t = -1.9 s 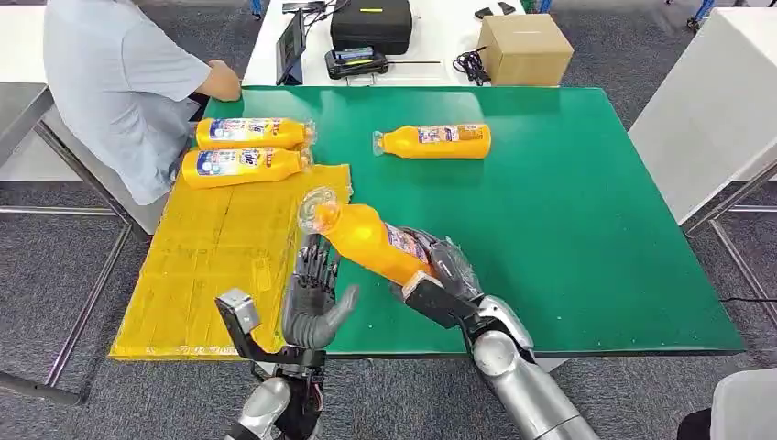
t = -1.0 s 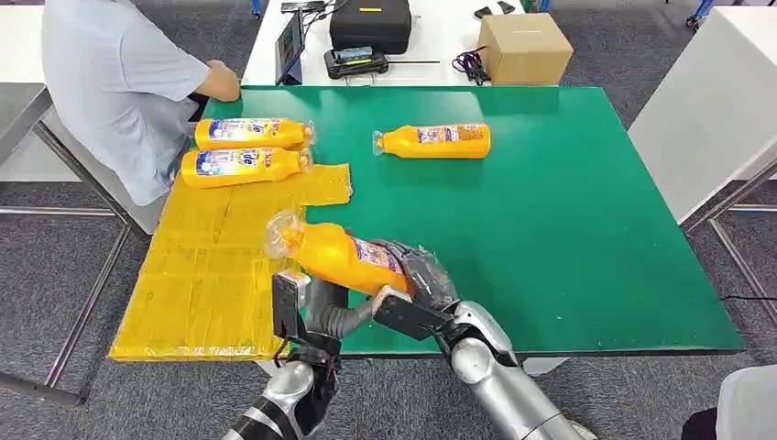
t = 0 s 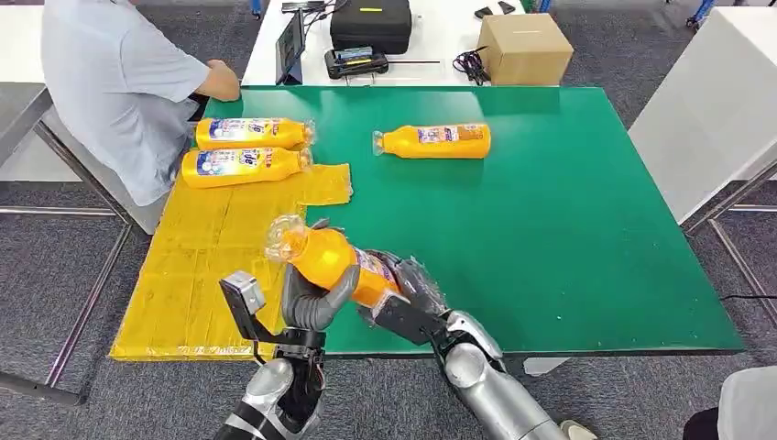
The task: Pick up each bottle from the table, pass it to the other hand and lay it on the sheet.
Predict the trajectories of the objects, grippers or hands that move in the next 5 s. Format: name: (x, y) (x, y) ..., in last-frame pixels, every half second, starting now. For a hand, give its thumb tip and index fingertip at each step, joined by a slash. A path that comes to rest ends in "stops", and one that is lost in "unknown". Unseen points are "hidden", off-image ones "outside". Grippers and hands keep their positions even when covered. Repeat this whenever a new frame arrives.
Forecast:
orange detergent bottle: (336, 264) (338, 264) (342, 265) (331, 266) (312, 261) (281, 250) (257, 259) (249, 259) stops
left robot hand: (356, 267)/(327, 220) (360, 270)/(332, 222) (366, 275)/(339, 224) (351, 279)/(330, 225) (325, 291)/(339, 228) (319, 277)/(327, 226) (296, 289)/(304, 242) (288, 288)/(297, 239) (294, 280)/(296, 227) (296, 278)/(298, 227) (302, 283)/(306, 229)
right robot hand: (362, 310)/(367, 252) (360, 312)/(366, 250) (360, 315)/(372, 245) (370, 314)/(395, 240) (395, 307)/(420, 237) (392, 306)/(416, 236) (393, 305)/(420, 236) (396, 304)/(422, 235) stops
human hand on the right: outside outside outside outside outside (747, 138)/(732, 151) (709, 150)/(693, 166) (712, 148)/(697, 164) (711, 157)/(695, 174) (726, 152)/(711, 169) outside

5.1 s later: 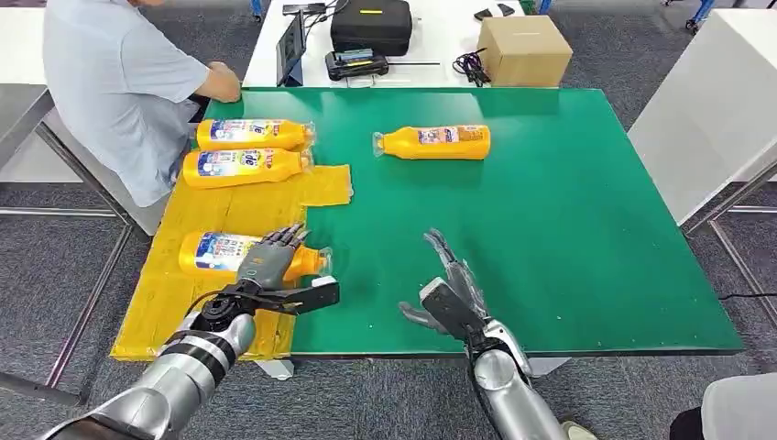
orange detergent bottle: (251, 255) (251, 254) (251, 254) (251, 254) (247, 251) (239, 245) (229, 203) stops
orange detergent bottle: (435, 141) (435, 141) (437, 153) (446, 214) (448, 251) (445, 272) (444, 276) (444, 276) (444, 274) (444, 272) (442, 265)
left robot hand: (303, 284)/(308, 230) (335, 294)/(343, 229) (375, 305)/(378, 232) (385, 315)/(355, 231) (391, 321)/(350, 233) (395, 323)/(358, 237) (400, 326)/(364, 241) (402, 327)/(367, 241) (404, 330)/(371, 245) (406, 331)/(377, 244) (406, 324)/(378, 237)
right robot hand: (399, 304)/(425, 235) (407, 304)/(437, 235) (422, 293)/(467, 230) (439, 285)/(493, 228) (444, 286)/(491, 232) (440, 294)/(469, 239) (437, 295)/(463, 238) (438, 295)/(462, 240) (445, 295)/(460, 245) (458, 295)/(470, 245) (466, 295)/(474, 250)
human hand on the left: outside outside (282, 36)/(286, 45) (374, 168)/(365, 187) (370, 224)/(363, 247) (302, 228)/(307, 252) (277, 180)/(285, 199) outside outside outside outside

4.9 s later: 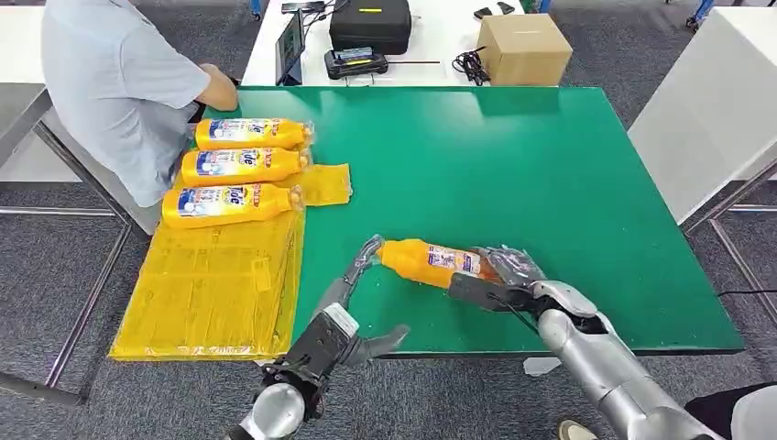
orange detergent bottle: (443, 265) (437, 263) (424, 261) (400, 261) (376, 261) (362, 275) (352, 273) (346, 271) (327, 253) (277, 246) (251, 261)
left robot hand: (408, 328)/(382, 239) (398, 308)/(359, 227) (382, 296)/(343, 226) (358, 294)/(339, 244) (334, 293)/(335, 261) (359, 298)/(344, 267) (358, 283)/(336, 258) (350, 280)/(325, 253) (340, 267)/(302, 235) (295, 271)/(291, 216) (271, 286)/(282, 236)
right robot hand: (466, 293)/(475, 249) (463, 303)/(471, 253) (452, 309)/(459, 255) (428, 310)/(435, 255) (404, 311)/(410, 254) (395, 322)/(396, 264) (387, 322)/(388, 265) (384, 335)/(375, 261) (387, 342)/(388, 271) (399, 329)/(413, 261) (403, 323)/(418, 254)

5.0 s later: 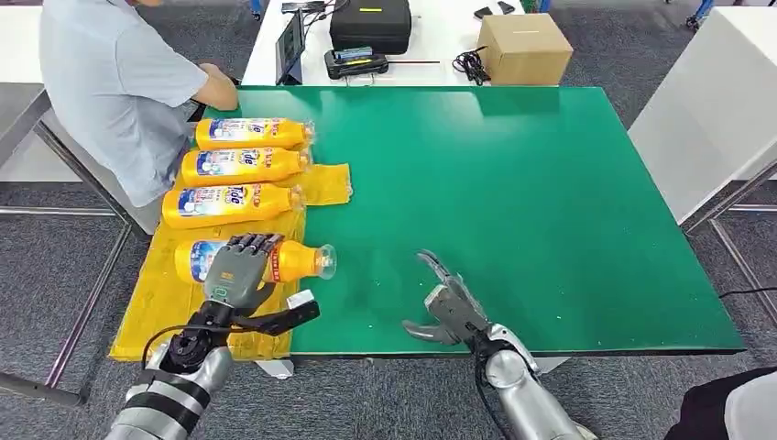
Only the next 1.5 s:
right robot hand: (403, 323)/(418, 254) (407, 325)/(422, 256) (410, 321)/(430, 254) (420, 320)/(439, 253)

